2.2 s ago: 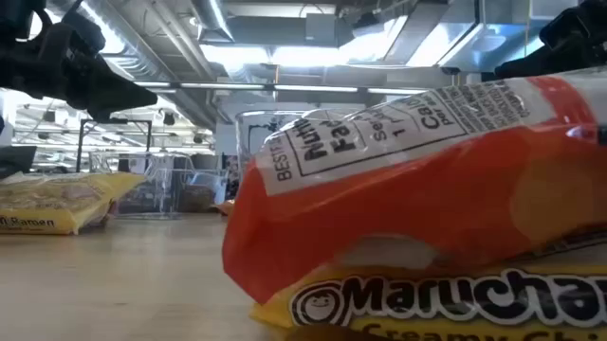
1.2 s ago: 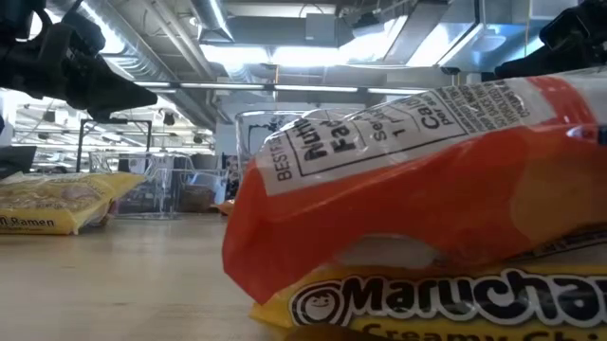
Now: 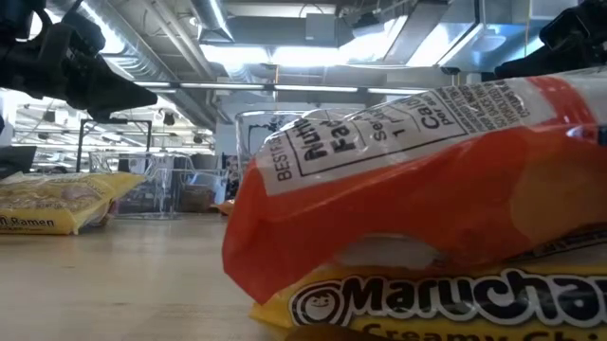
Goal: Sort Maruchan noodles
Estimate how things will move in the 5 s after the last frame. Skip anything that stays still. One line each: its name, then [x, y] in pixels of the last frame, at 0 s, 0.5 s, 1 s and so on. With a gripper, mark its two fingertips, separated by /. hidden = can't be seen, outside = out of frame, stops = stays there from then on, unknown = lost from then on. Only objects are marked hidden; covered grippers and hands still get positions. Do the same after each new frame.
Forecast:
robot's left gripper: [157, 102]/[157, 101] [157, 101]/[157, 100] [160, 60]/[159, 58] [181, 20]/[180, 17] outside outside outside outside [237, 140]/[221, 114] [248, 167]/[242, 135] [260, 193]/[287, 131]
robot's right gripper: [507, 57]/[506, 57] [507, 57]/[506, 57] [505, 55]/[505, 56] [500, 53]/[500, 53] [498, 47]/[498, 48] [494, 19]/[494, 20] outside [601, 25]/[600, 26] [566, 28]/[565, 29] [578, 22]/[571, 28] outside/[541, 56]

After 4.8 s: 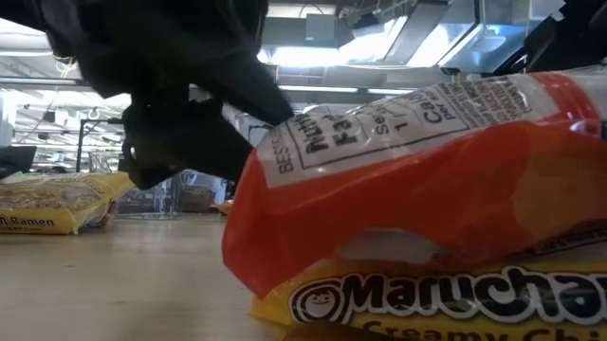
orange Saucy Noods packet: [437, 177] [432, 176] [438, 189] [406, 131] [375, 73] [349, 17] [340, 13] [343, 13] [345, 9] [346, 4] [355, 2]
yellow Maruchan creamy chicken packet: [455, 299] [456, 297] [469, 280] [471, 274] [474, 267] [476, 261] stops
robot's left gripper: [276, 182]/[293, 129] [285, 174]/[317, 112] [340, 213]/[372, 159] [368, 163]/[369, 161] outside outside outside outside outside outside outside
robot's right gripper: outside/[550, 48] outside/[539, 57] outside/[535, 87] outside/[524, 95] outside/[529, 18] outside outside outside/[396, 7] outside outside outside

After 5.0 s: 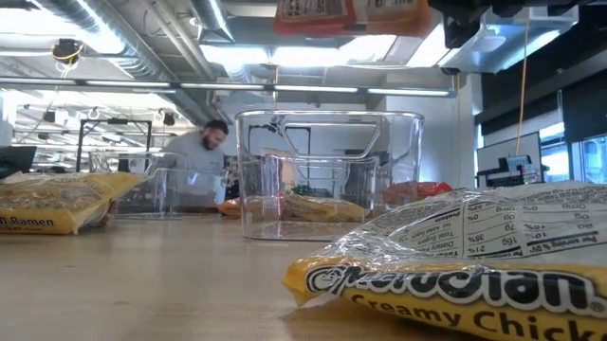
orange Saucy Noods packet: [355, 2] hidden hidden hidden hidden hidden hidden hidden hidden [322, 9] [313, 3]

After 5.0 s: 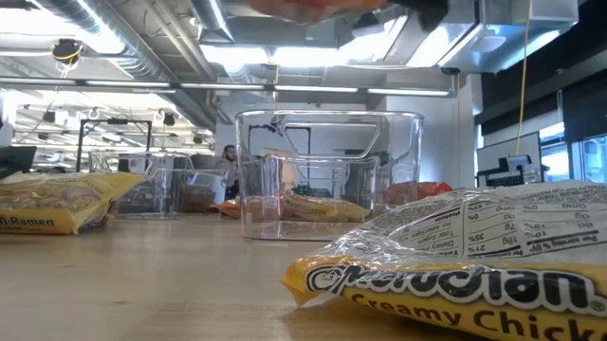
orange Saucy Noods packet: [313, 3] [318, 9] [318, 9] [332, 6] [380, 15] [380, 12] [367, 6] [358, 3] [330, 16] [303, 73] [304, 119]
robot's left gripper: outside outside outside outside outside [314, 0]/outside outside outside [315, 4]/outside [279, 90]/[281, 86] [311, 84]/[312, 78]
robot's right gripper: outside outside outside outside outside outside outside outside outside [449, 31]/[429, 43] [460, 52]/[442, 70]

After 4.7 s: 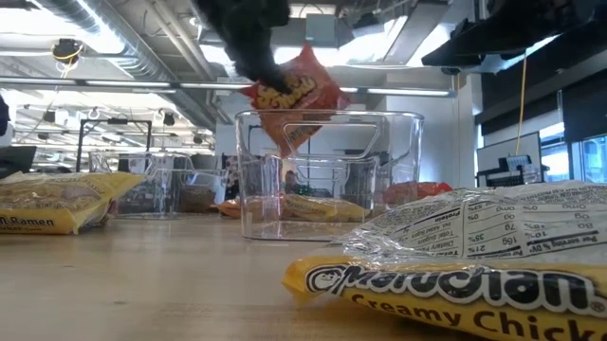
orange Saucy Noods packet: [295, 99] [310, 133] [314, 164] [311, 188] stops
robot's left gripper: [284, 95]/[286, 91] [308, 106]/[308, 101] [302, 168]/[302, 166] [304, 176]/[303, 175] [307, 163]/[307, 162] [298, 123]/[298, 121] [281, 117]/[284, 115] [276, 166]/[280, 167] [274, 186]/[279, 183] [268, 206]/[272, 203] [266, 214]/[267, 214]
robot's right gripper: [445, 36]/[428, 48] [467, 63]/[450, 83] [469, 66]/[451, 85] [466, 66]/[450, 85] [462, 71]/[447, 89] [459, 87]/[445, 102] [455, 83]/[441, 97] [447, 78]/[435, 92] [447, 88]/[435, 100] [447, 92]/[434, 104] [447, 92]/[434, 103]

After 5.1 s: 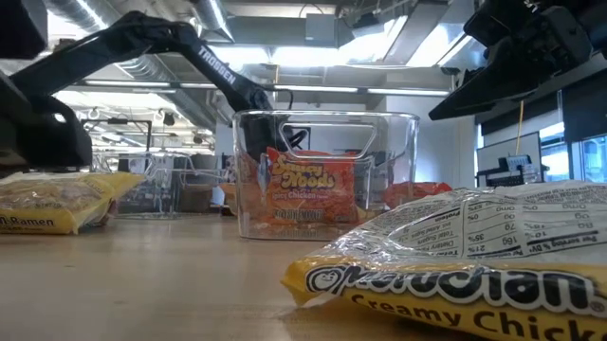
orange Saucy Noods packet: [251, 197] [254, 187] [267, 157] [290, 123] [314, 90] [333, 60] [335, 50] [335, 50] [334, 54] [334, 58] [327, 74]
robot's left gripper: [267, 214]/[267, 214] [276, 175]/[277, 175] [280, 131]/[280, 131] [295, 81]/[295, 81] [318, 52]/[318, 52] [332, 30]/[332, 30] [343, 12]/[343, 12] [334, 15]/[338, 4] [337, 43]/[342, 30] [332, 61]/[335, 52] [322, 56]/[324, 51]
robot's right gripper: [447, 93]/[434, 103] [447, 94]/[434, 104] [444, 94]/[433, 104] [428, 75]/[421, 87] [391, 50]/[393, 69] [360, 29]/[363, 57] [348, 43]/[349, 56] [350, 60]/[351, 64] [351, 57]/[351, 61] [352, 59]/[351, 64] [371, 40]/[367, 56]

